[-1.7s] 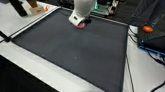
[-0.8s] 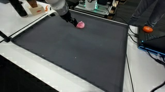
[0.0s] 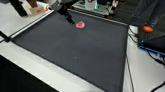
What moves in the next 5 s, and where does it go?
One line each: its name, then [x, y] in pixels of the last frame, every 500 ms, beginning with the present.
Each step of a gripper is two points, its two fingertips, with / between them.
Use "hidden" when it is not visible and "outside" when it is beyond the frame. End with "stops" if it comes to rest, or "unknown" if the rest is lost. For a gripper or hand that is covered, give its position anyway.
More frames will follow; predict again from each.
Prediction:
gripper: [71, 18]/[74, 23] [75, 17]/[75, 23] [78, 20]/[74, 25] [78, 21]/[72, 26] [79, 21]/[74, 25] [79, 20]/[75, 24] [79, 18]/[77, 22] [79, 16]/[80, 20] [79, 12]/[84, 15] [80, 10]/[89, 11] [79, 10]/[89, 10]

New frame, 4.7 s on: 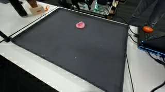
gripper: [79, 10]/[89, 10] [79, 10]/[89, 10] [80, 16]/[89, 14] [76, 21]/[86, 20] [75, 24]/[83, 24] [77, 26]/[82, 25] [79, 26]/[80, 26] [79, 26]/[81, 26] [76, 24]/[84, 24] [77, 23]/[87, 22] [80, 25]/[89, 23]

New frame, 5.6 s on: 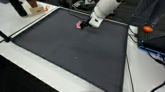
gripper: [82, 28]/[89, 27] [81, 30]/[89, 28] [80, 30]/[88, 28] [77, 29]/[87, 29] [72, 27]/[82, 30] [71, 26]/[79, 30] [72, 23]/[76, 29] [73, 20]/[74, 26] [76, 18]/[73, 23] [77, 18]/[74, 22] [78, 17]/[75, 21]

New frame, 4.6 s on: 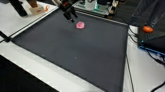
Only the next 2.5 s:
gripper: [77, 18]/[74, 22] [78, 17]/[75, 21] [78, 17]/[76, 20] [78, 15]/[79, 18] [77, 11]/[82, 14] [75, 11]/[83, 12]

